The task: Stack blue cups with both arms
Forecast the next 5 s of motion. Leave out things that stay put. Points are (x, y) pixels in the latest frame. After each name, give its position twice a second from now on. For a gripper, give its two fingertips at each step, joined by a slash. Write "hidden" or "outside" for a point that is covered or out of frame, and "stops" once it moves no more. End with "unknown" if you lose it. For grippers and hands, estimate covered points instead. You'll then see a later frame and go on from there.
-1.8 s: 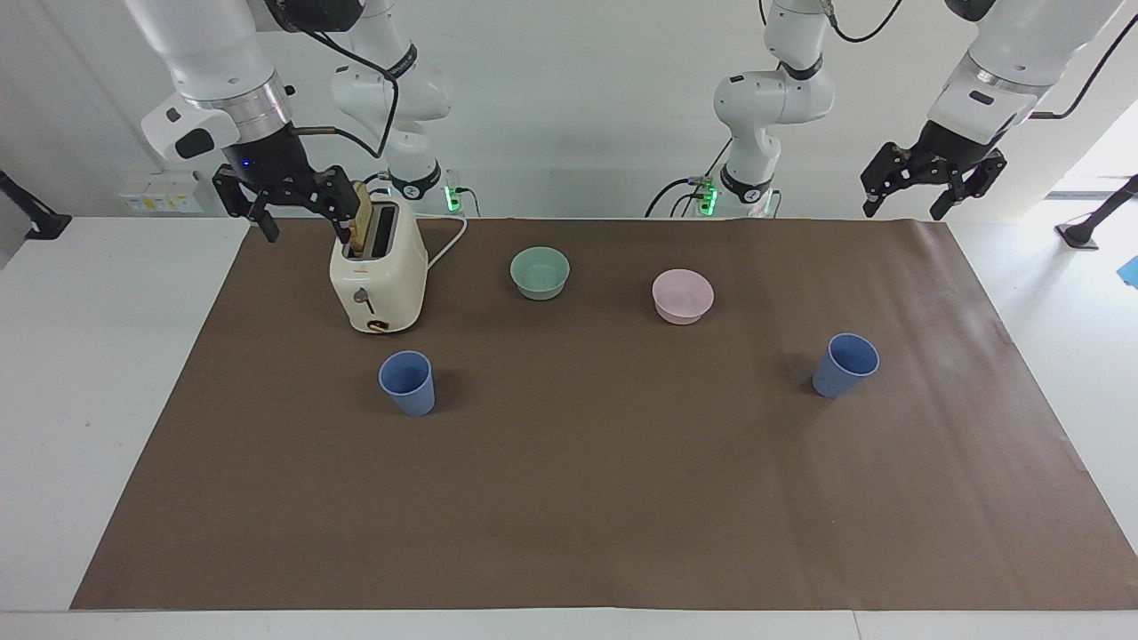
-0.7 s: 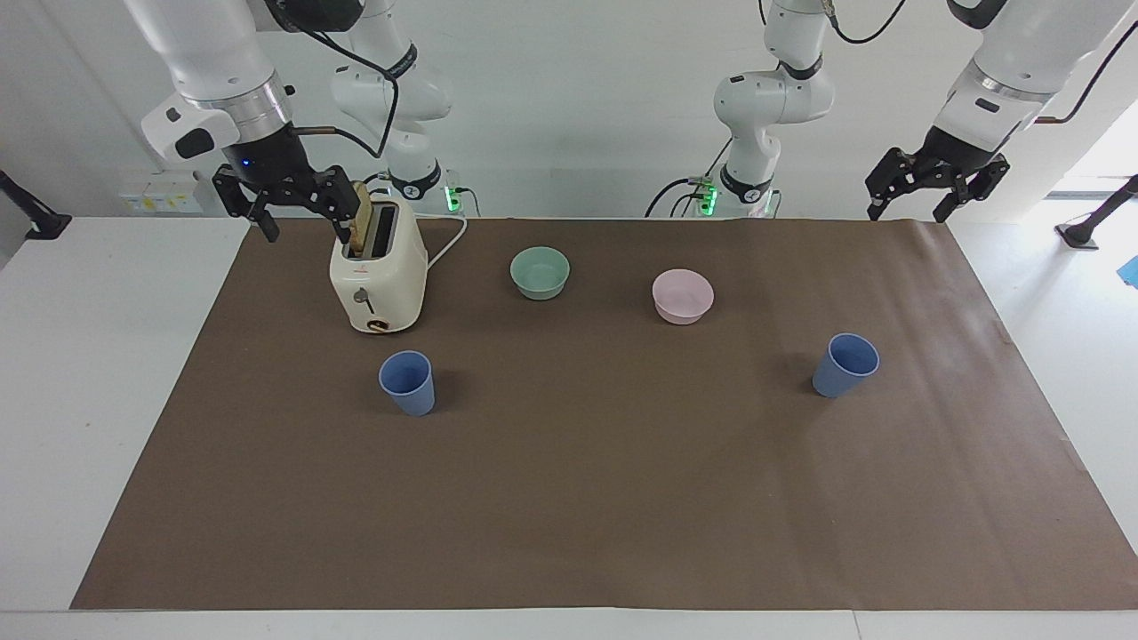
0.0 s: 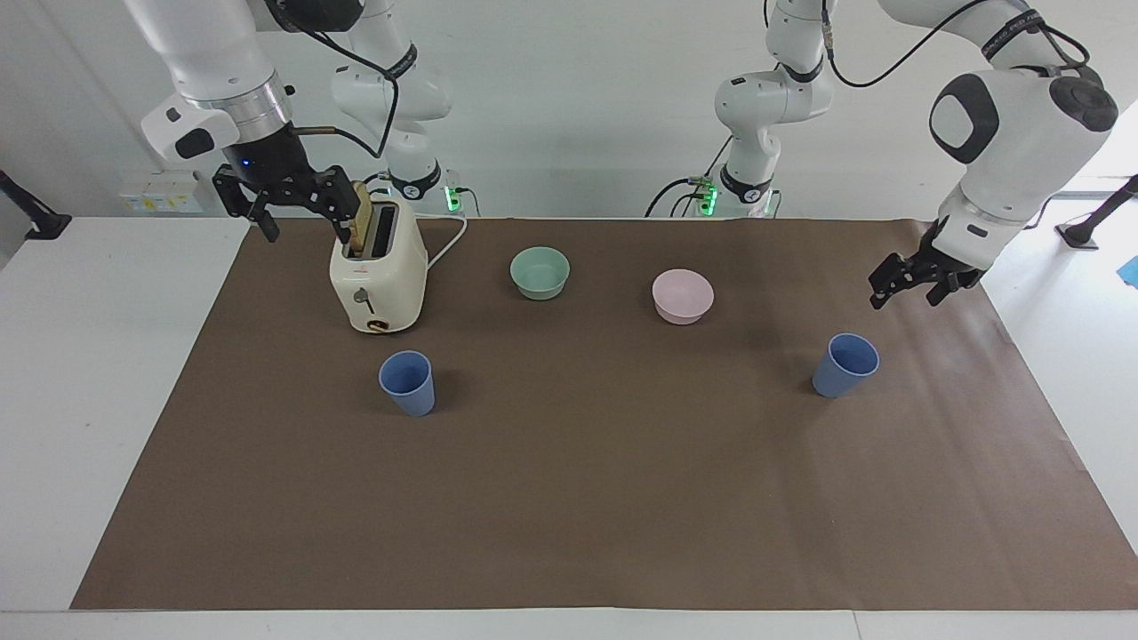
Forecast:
blue cup: (846, 364) (846, 364) (846, 364) (850, 366) (801, 359) (685, 348) (620, 351) (613, 363) (615, 372) stops
robot's left gripper: (879, 303)/(932, 300) (861, 351)/(908, 346) (854, 365)/(888, 361) (875, 369)/(877, 369) (851, 355)/(853, 354) (693, 341)/(696, 341) (634, 347)/(637, 347) (630, 360)/(632, 359) (633, 369)/(637, 368) (631, 374)/(671, 368) (699, 367)/(750, 360)

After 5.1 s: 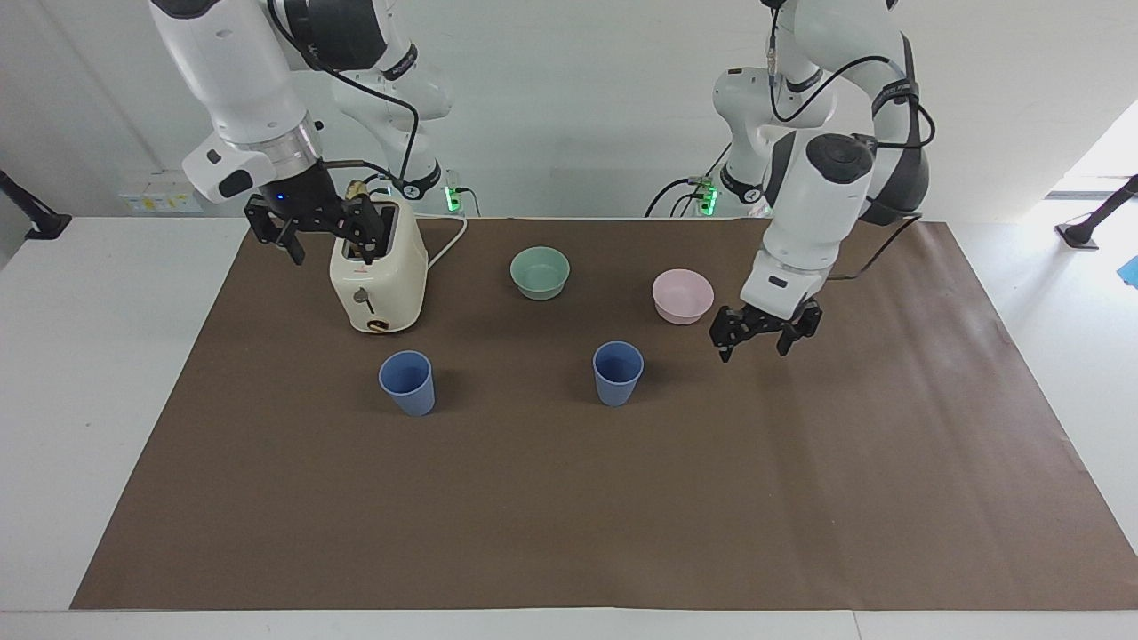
blue cup: (407, 382) (407, 382) (407, 382) (407, 382) (408, 382) (410, 382) (411, 382) (406, 358) (462, 331) (540, 319) (592, 321)
robot's left gripper: (730, 358)/(783, 352) (804, 312)/(863, 313) (841, 256)/(903, 258) (848, 212)/(912, 216) stops
robot's right gripper: (305, 262)/(369, 262) (368, 313)/(426, 309) (412, 359)/(466, 354) (409, 366)/(462, 362) (409, 366)/(462, 362) (428, 370)/(448, 368) (429, 371)/(433, 371) (418, 348)/(421, 348) (483, 313)/(486, 313) (563, 301)/(566, 301) (613, 302)/(616, 301)

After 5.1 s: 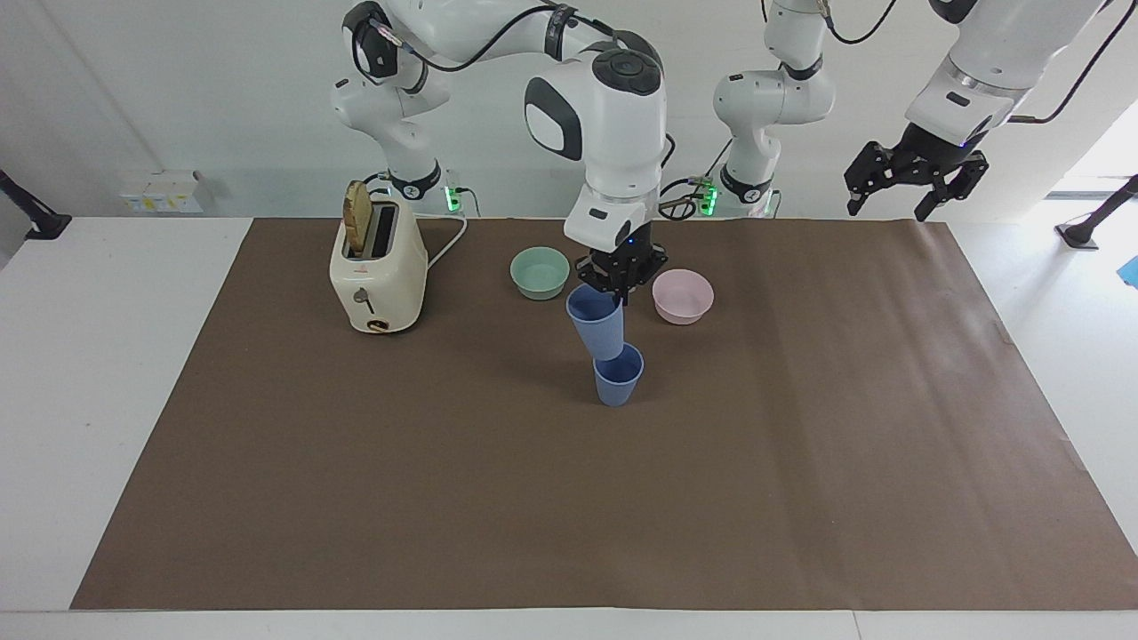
blue cup: (597, 322) (619, 333) (613, 340) (613, 343) (612, 349) (618, 363) stops
robot's right gripper: (618, 304)/(621, 303) (639, 315)/(642, 314) (633, 323)/(636, 323) (632, 327)/(635, 326) (629, 333)/(632, 333) (620, 338)/(649, 331) (598, 342)/(652, 331) (510, 329)/(572, 323) (407, 290)/(476, 286) (323, 277)/(395, 275) (271, 271)/(342, 273)

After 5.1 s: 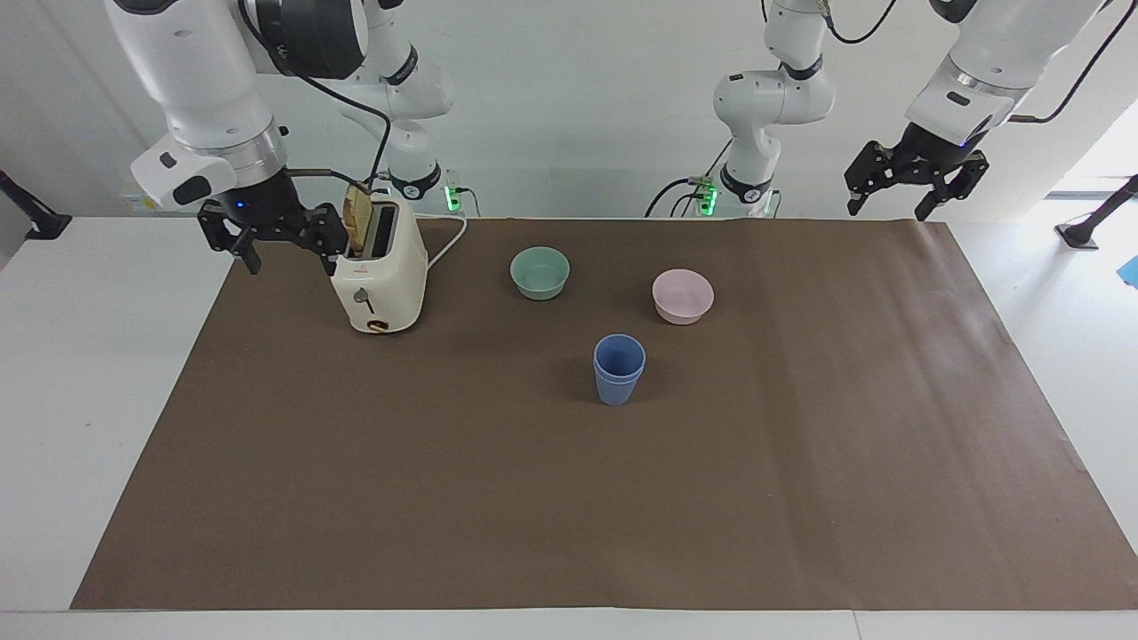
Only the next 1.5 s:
robot's right gripper: (258, 268)/(328, 270) (268, 251)/(338, 252) (271, 249)/(340, 250) (287, 251)/(355, 248)

